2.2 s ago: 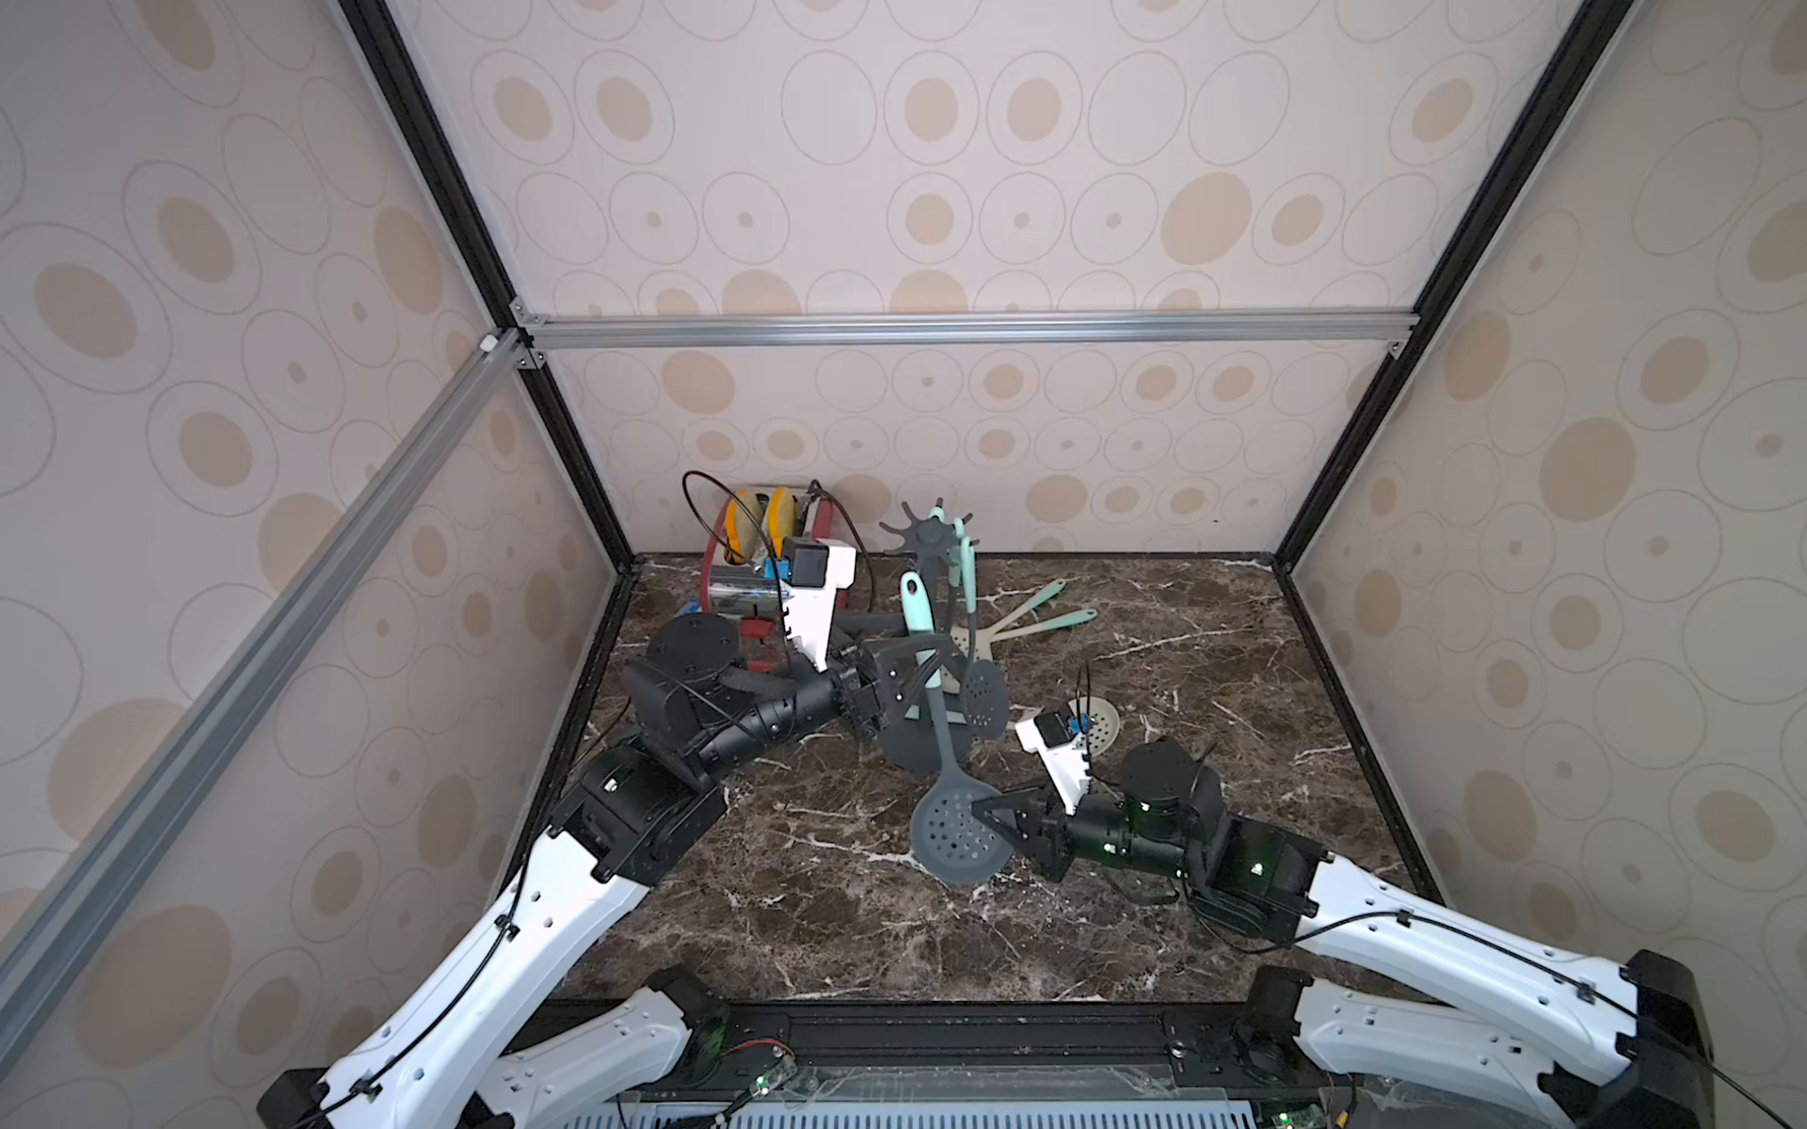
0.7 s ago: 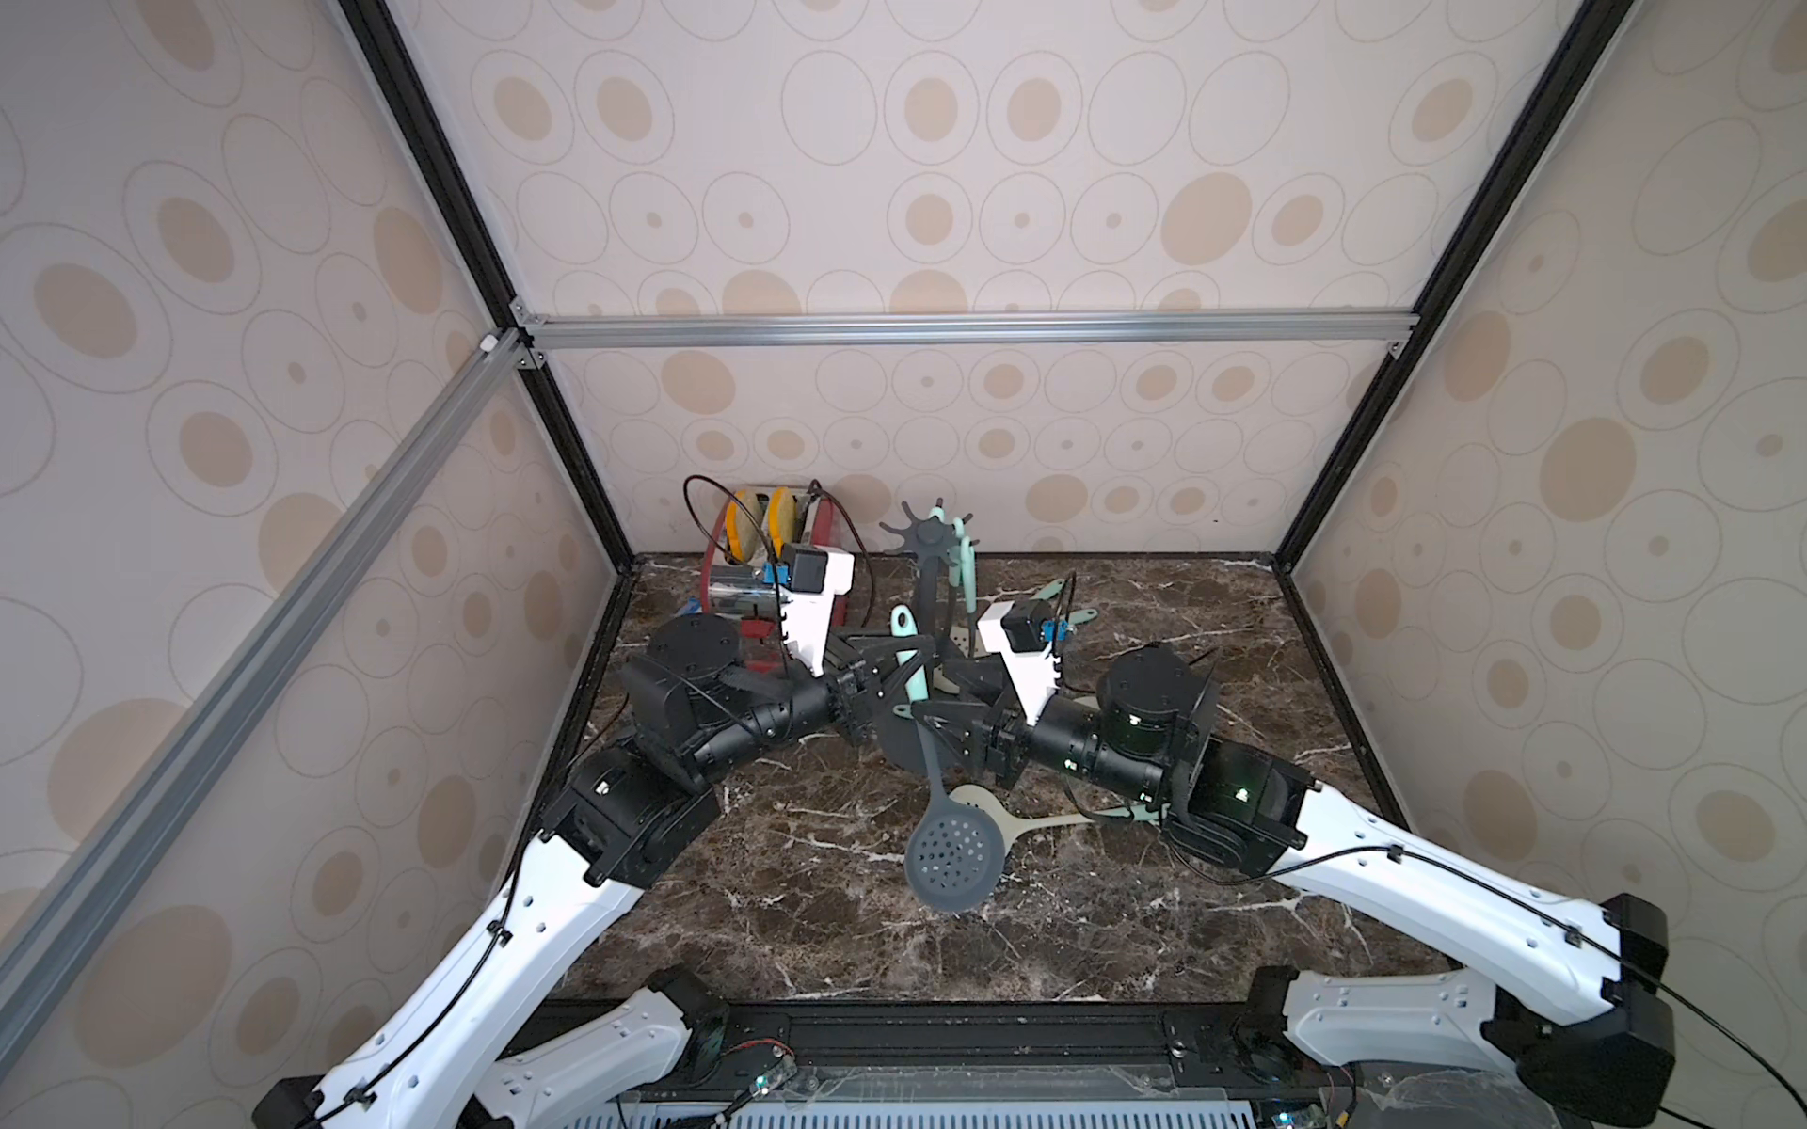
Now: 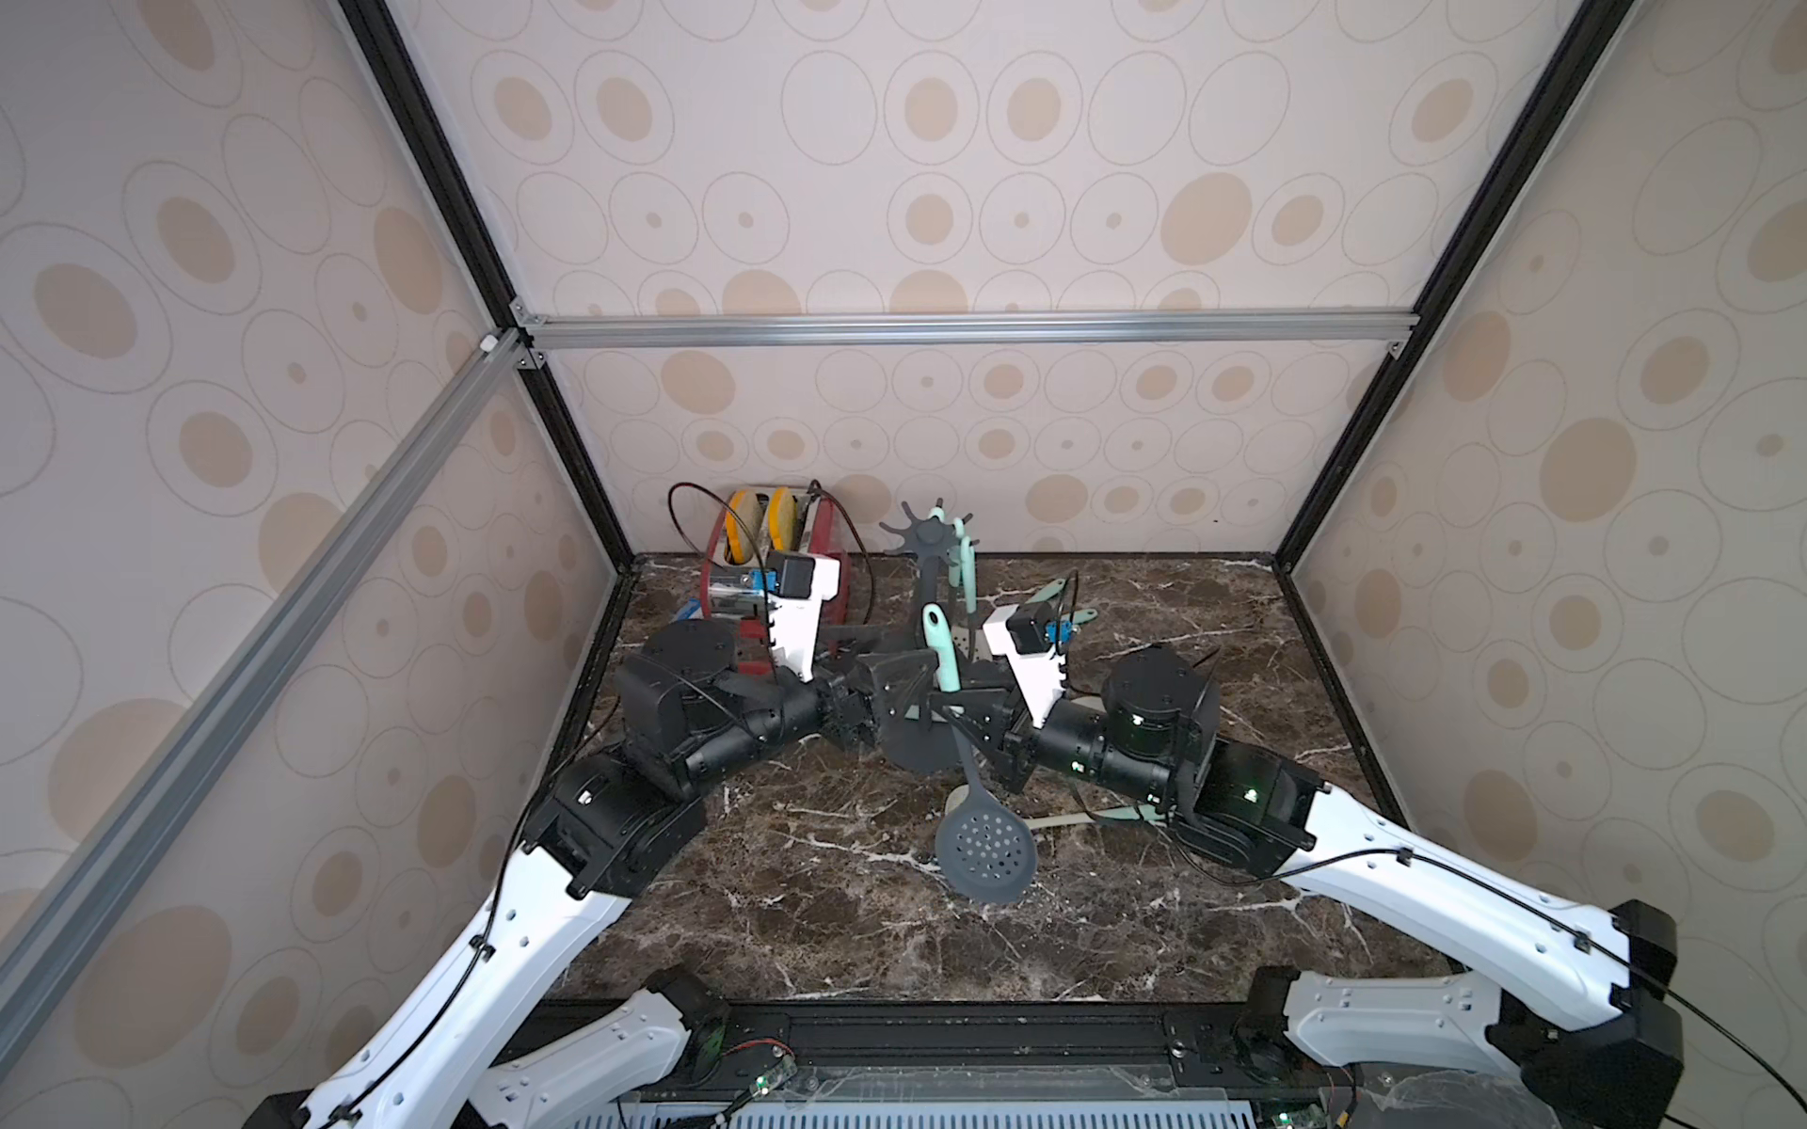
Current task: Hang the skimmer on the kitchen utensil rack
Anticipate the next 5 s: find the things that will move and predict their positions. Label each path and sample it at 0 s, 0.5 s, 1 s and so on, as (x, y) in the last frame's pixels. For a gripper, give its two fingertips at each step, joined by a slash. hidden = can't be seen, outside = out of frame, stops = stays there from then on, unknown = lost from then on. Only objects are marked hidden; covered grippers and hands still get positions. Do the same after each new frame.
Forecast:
gray skimmer with mint handle: (971, 790) (1036, 787) (1019, 775) (1002, 763) (985, 751) (963, 725) (952, 700) stops
robot's left gripper: (884, 637)/(935, 659) (815, 664)/(890, 683) (841, 644)/(903, 651) (847, 653)/(904, 661) (848, 657)/(908, 667) (842, 663)/(904, 676) (858, 647)/(904, 665) (881, 624)/(917, 643) (879, 634)/(912, 653) (897, 606)/(928, 629) (918, 614)/(937, 634)
robot's right gripper: (935, 699)/(937, 696) (998, 680)/(1000, 679) (968, 649)/(970, 648) (956, 648)/(957, 648) (946, 647)/(948, 648) (942, 659)/(949, 660) (987, 635)/(998, 628) (958, 610)/(958, 610) (955, 589)/(955, 589) (1030, 633)/(1032, 631) (1067, 672)/(1069, 671)

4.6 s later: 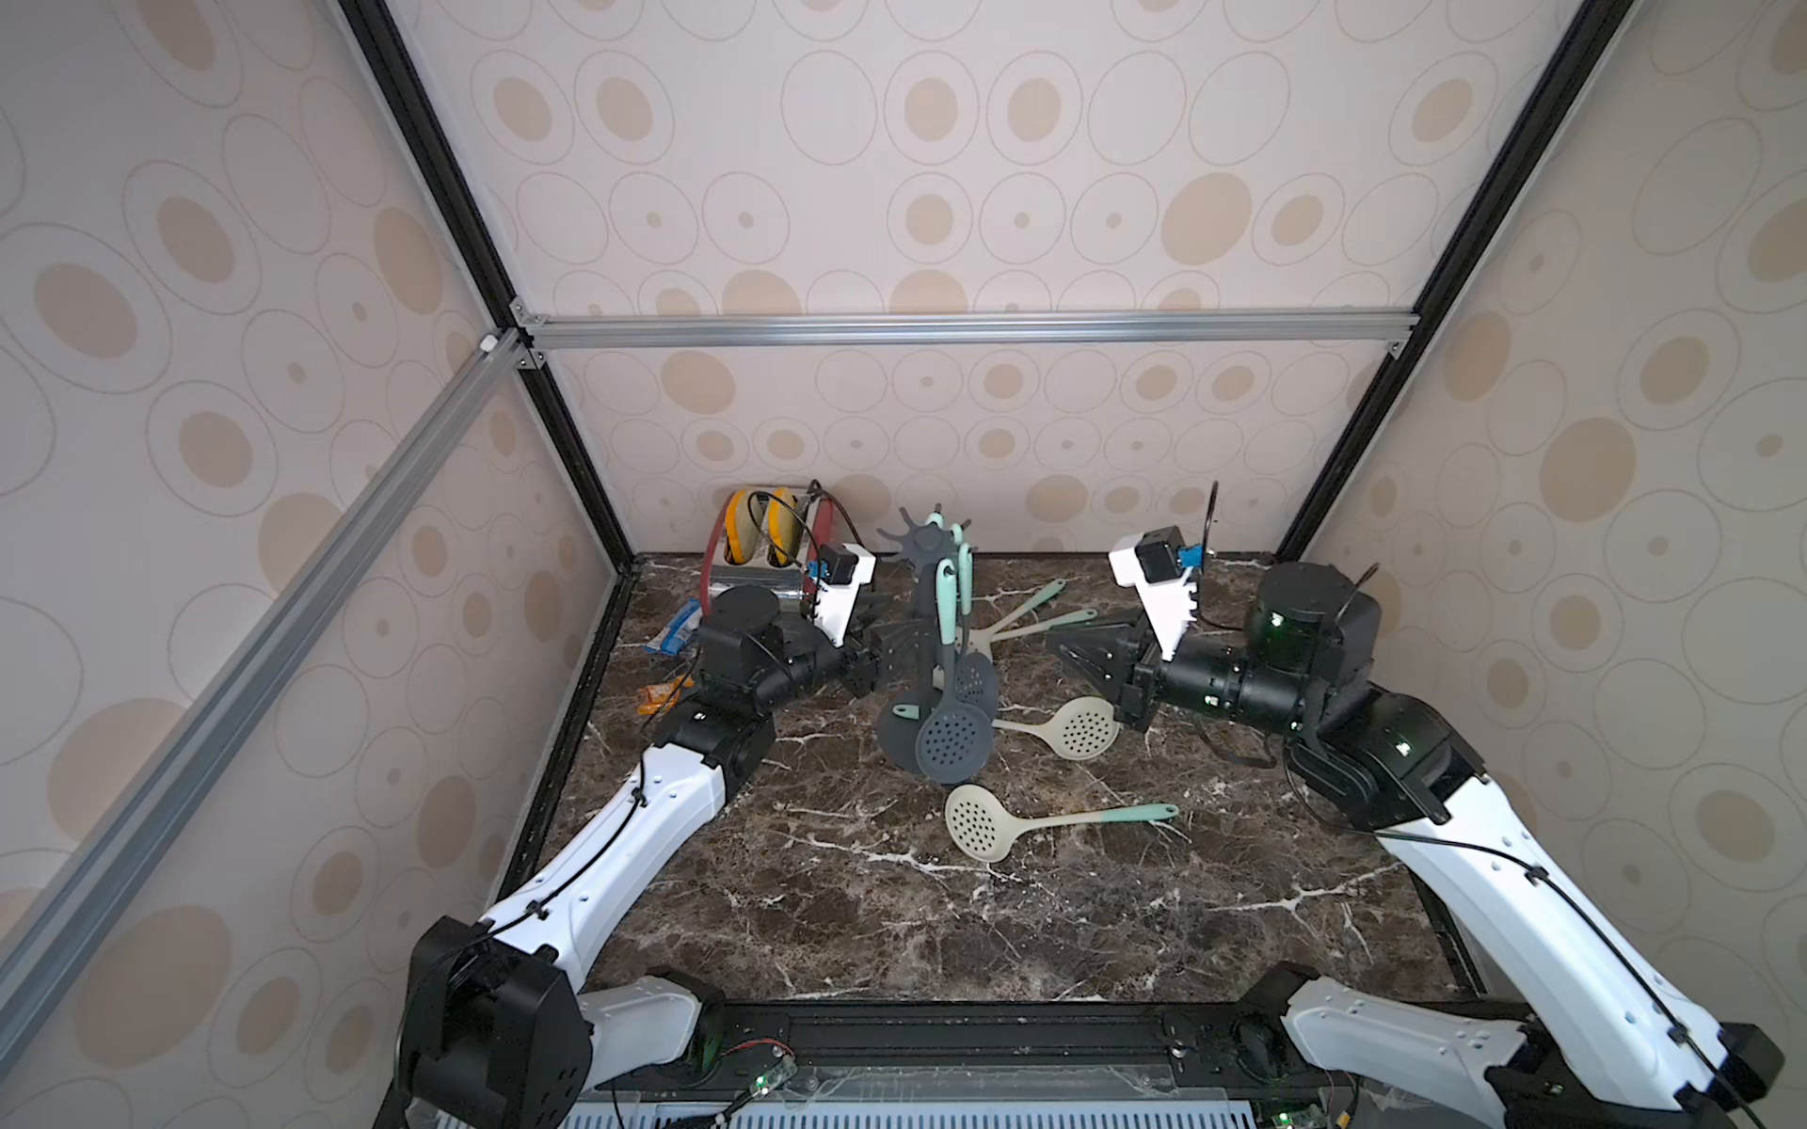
gray skimmer with mint handle: (952, 697) (954, 694) (954, 694) (951, 672) (951, 656) (954, 655) (926, 634) (912, 641) stops
cream skimmer with mint handle: (1033, 725) (1033, 725) (1033, 725) (1032, 727) (1031, 728) (1033, 725) (1033, 723) (1031, 722) (1033, 720) (1128, 729) (1171, 667)
dark gray utensil rack: (926, 655) (926, 655) (926, 655) (924, 658) (918, 658) (895, 647) stops
robot's left gripper: (895, 603)/(924, 625) (921, 613)/(938, 633) (926, 614)/(944, 634) (939, 632)/(951, 644) (929, 636)/(938, 642) (884, 612)/(896, 612) (833, 632)/(896, 615) (748, 725)/(826, 702) (752, 811)/(829, 790) (763, 768)/(838, 754) (821, 662)/(883, 672)
robot's right gripper: (1046, 640)/(1048, 638) (1068, 677)/(1070, 675) (1076, 686)/(1077, 685) (1081, 699)/(1081, 698) (1105, 728)/(1114, 723) (1114, 778)/(1180, 760) (1115, 774)/(1183, 772) (1071, 728)/(1120, 742) (1084, 732)/(1098, 736) (1189, 747)/(1192, 748) (1230, 708)/(1232, 710)

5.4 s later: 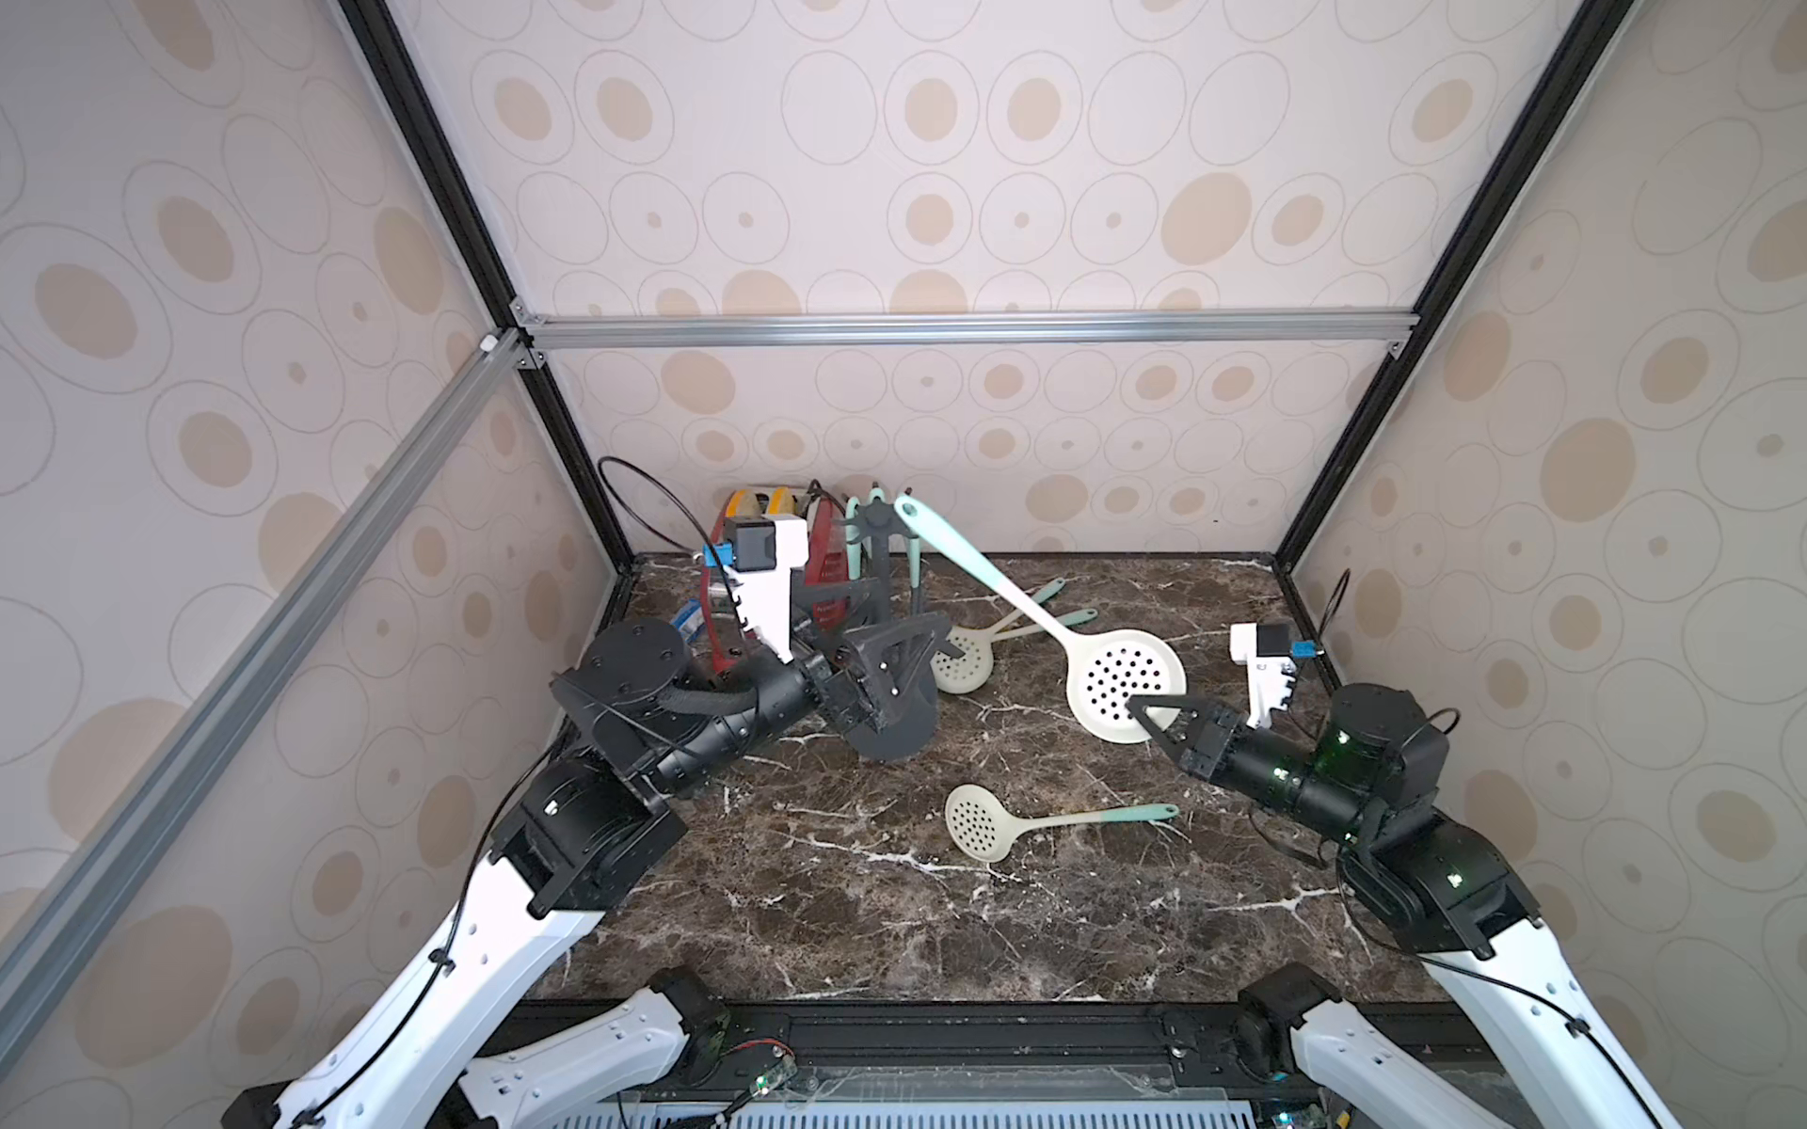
cream skimmer with mint handle: (1076, 646) (1059, 663) (1016, 700) (1012, 765) (1014, 779) (1014, 771) (1016, 760) (1023, 735) (1015, 717) (1006, 717) (999, 716)
robot's left gripper: (886, 590)/(944, 618) (918, 552)/(931, 558) (920, 578)/(926, 581) (938, 631)/(944, 634) (940, 635)/(946, 637) (936, 628)/(943, 630) (883, 624)/(936, 633) (763, 616)/(821, 595) (783, 580)/(837, 565) (791, 585)/(842, 571) (796, 589)/(845, 576)
robot's right gripper: (1131, 702)/(1132, 703) (1117, 715)/(1118, 715) (1118, 714)/(1165, 698) (1025, 704)/(1067, 649) (951, 679)/(985, 635) (935, 685)/(959, 655) (947, 676)/(956, 668) (964, 627)/(971, 624) (945, 615)/(950, 614) (937, 617)/(942, 616) (931, 618)/(935, 617)

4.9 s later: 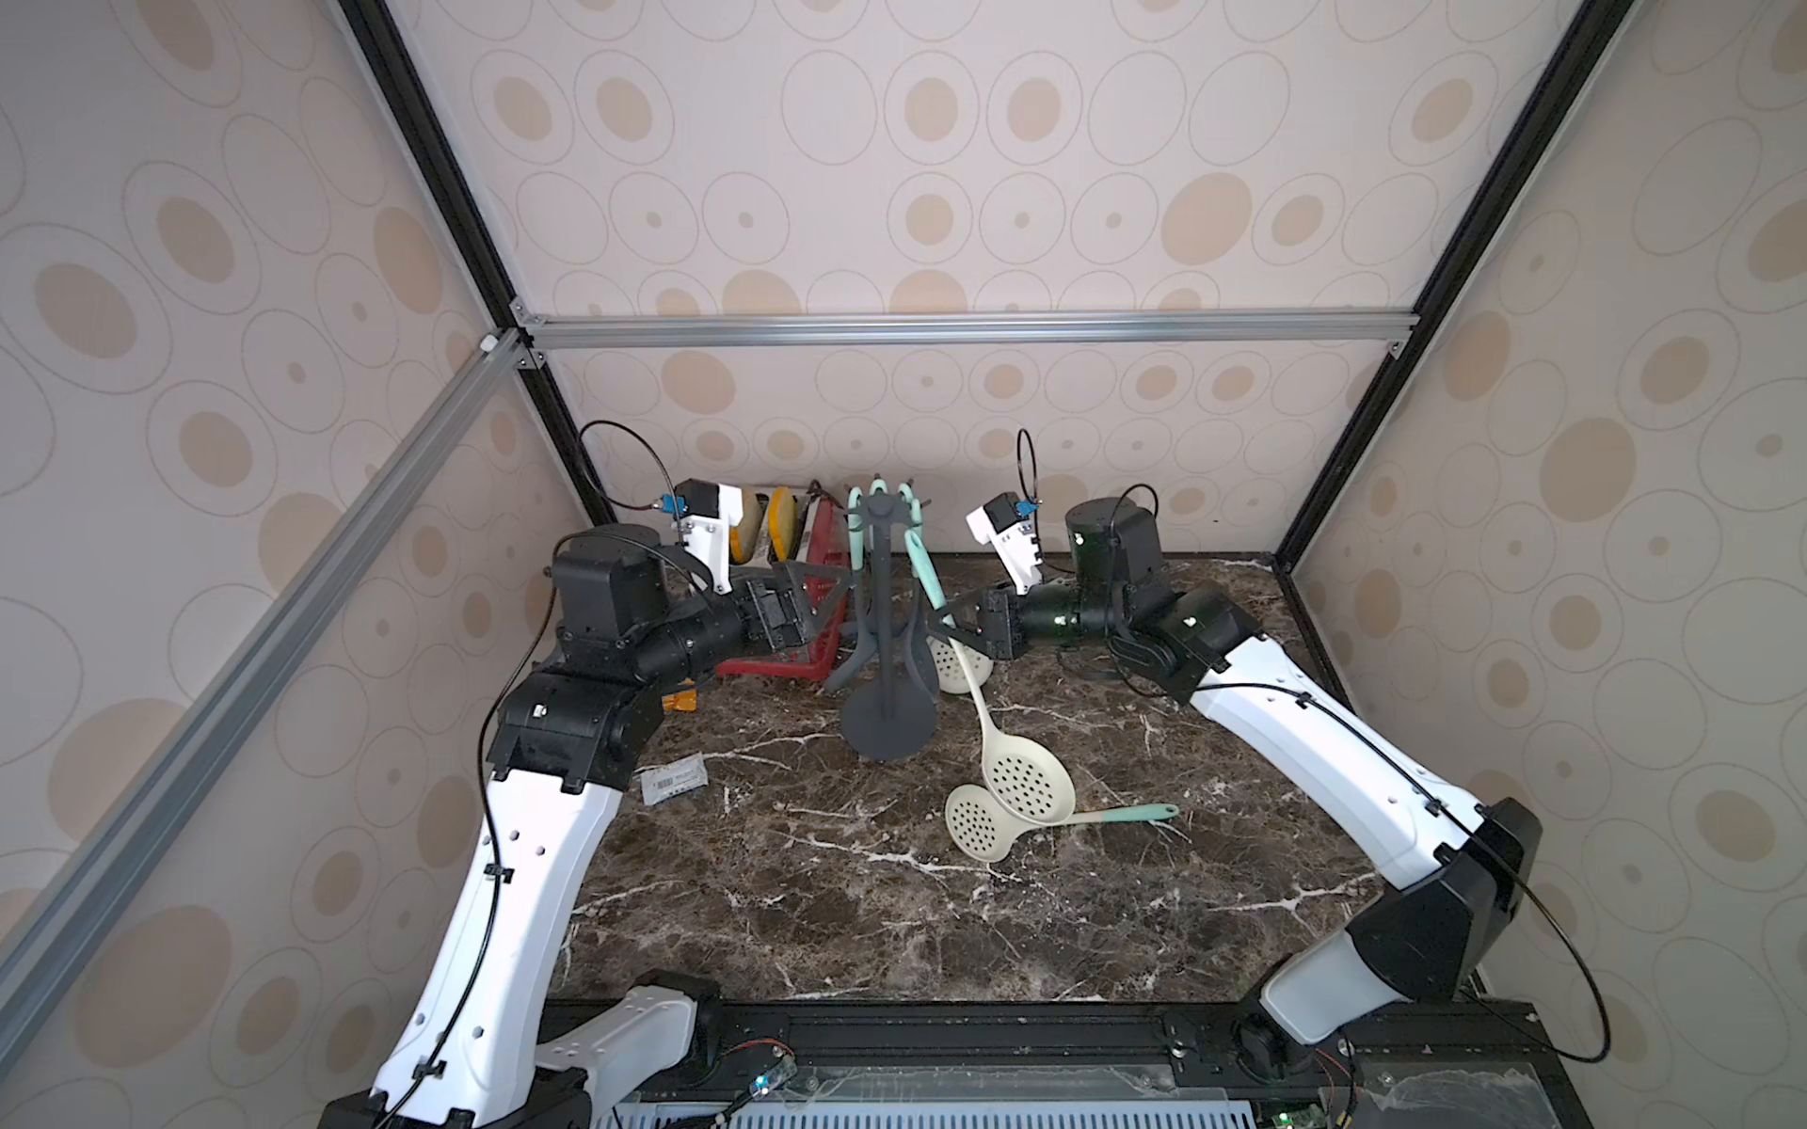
cream skimmer with mint handle: (999, 717) (1014, 706) (991, 697) (949, 690) (935, 675) (930, 657) stops
cream skimmer with mint handle: (1031, 819) (1031, 819) (1031, 819) (1031, 819) (1031, 819) (1031, 819) (1031, 819) (1031, 825) (1023, 822) (993, 792) (973, 773)
robot's left gripper: (795, 589)/(844, 576) (791, 578)/(843, 562) (793, 579)/(845, 561) (794, 581)/(846, 566) (786, 618)/(846, 620) (850, 801)/(902, 805) (895, 820)/(944, 819) (942, 821)/(970, 819) (960, 822)/(963, 822) (894, 803)/(897, 803) (891, 798)/(894, 797)
robot's right gripper: (932, 620)/(936, 620) (951, 603)/(956, 602) (927, 608)/(932, 607) (911, 614)/(916, 612) (952, 639)/(982, 619) (1081, 809)/(1115, 801) (1099, 807)/(1136, 807) (1116, 812)/(1153, 812) (1155, 811)/(1201, 815) (1202, 758)/(1258, 783) (1121, 691)/(1151, 725)

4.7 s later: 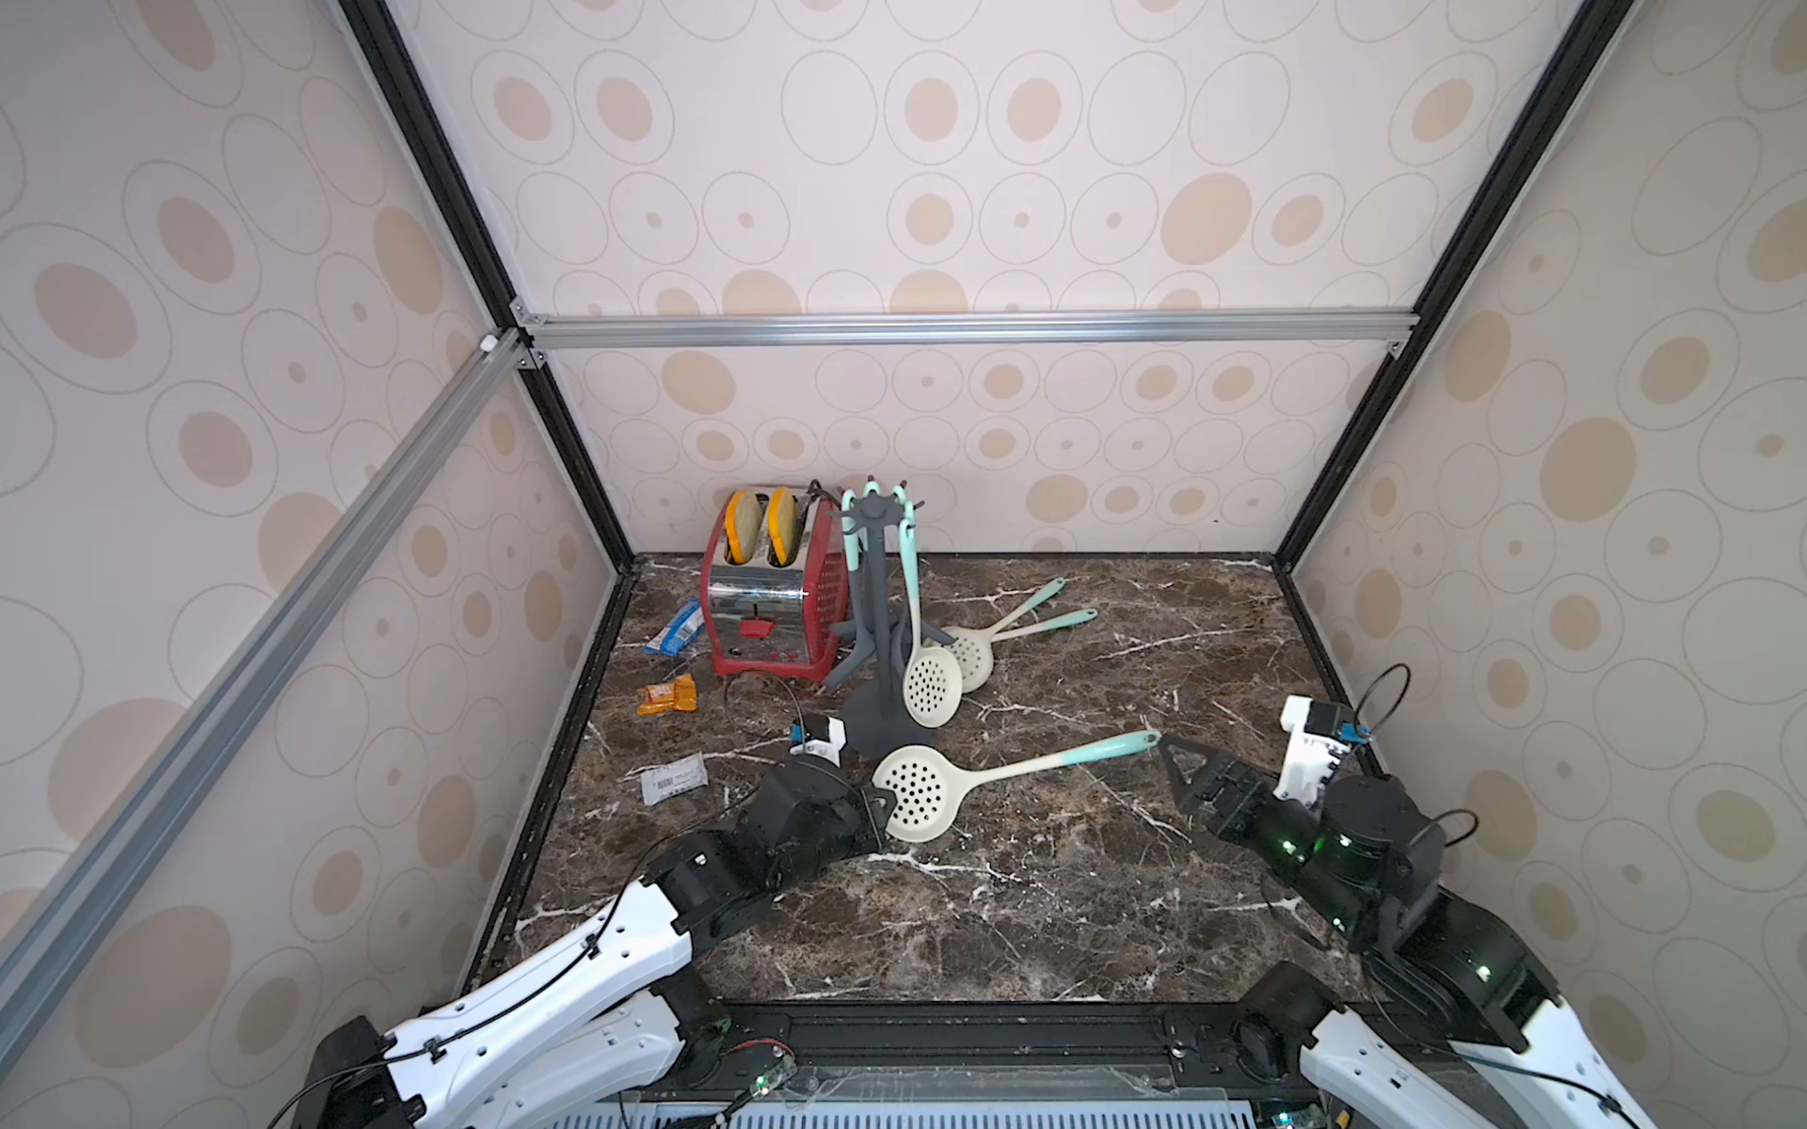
cream skimmer with mint handle: (980, 779) (971, 771) (972, 768) (1000, 763) (1076, 785) (991, 830) (941, 844) (923, 826) (910, 801) (920, 791) (961, 756)
robot's left gripper: (892, 800)/(895, 800) (887, 797)/(890, 797) (889, 794)/(892, 793) (891, 789)/(902, 786) (815, 730)/(867, 739) (935, 743)/(964, 787) (969, 760)/(981, 790) (960, 769)/(961, 772) (931, 718)/(932, 721) (929, 715)/(930, 717) (792, 733)/(859, 754)
robot's right gripper: (1165, 733)/(1208, 762) (1120, 683)/(1148, 721) (1109, 684)/(1124, 709) (1108, 682)/(1109, 684) (1141, 679)/(1147, 677) (1043, 679)/(1043, 676) (977, 682)/(975, 678) (975, 673)/(973, 637) (923, 680)/(928, 652) (900, 655)/(900, 655) (979, 643)/(980, 642)

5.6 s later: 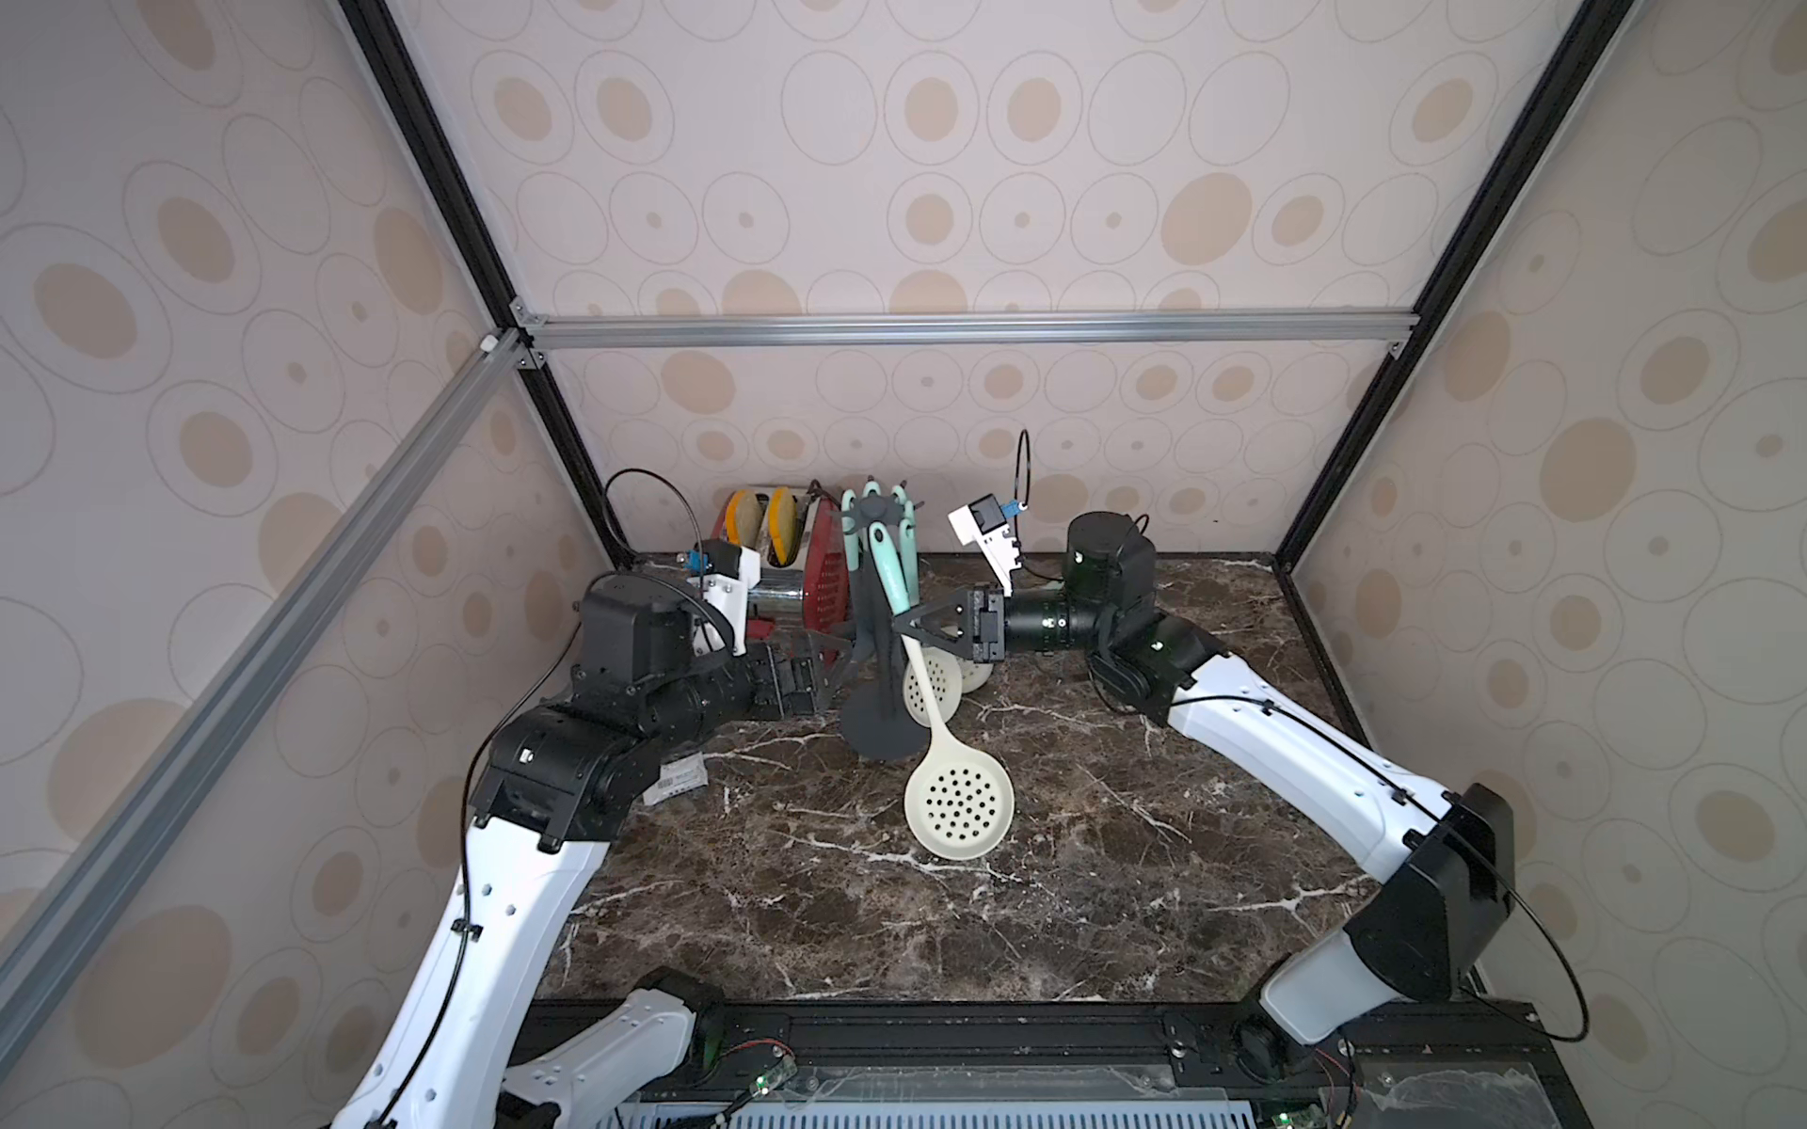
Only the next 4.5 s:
cream skimmer with mint handle: (940, 737) (937, 725) (932, 725) (912, 683) (917, 688) (918, 689) (918, 689) (914, 682) (910, 673) (906, 666)
robot's left gripper: (783, 656)/(850, 649) (794, 657)/(857, 653) (794, 665)/(859, 662) (781, 680)/(846, 677) (807, 647)/(855, 647) (816, 631)/(870, 632) (828, 642)/(879, 641) (831, 645)/(881, 644) (832, 649)/(881, 648) (815, 635)/(861, 635)
robot's right gripper: (898, 626)/(899, 626) (897, 618)/(898, 618) (895, 619)/(896, 620) (904, 620)/(916, 627) (945, 603)/(965, 596) (947, 560)/(968, 513) (917, 576)/(934, 526) (905, 569)/(929, 513) (903, 551)/(918, 519) (901, 552)/(919, 518)

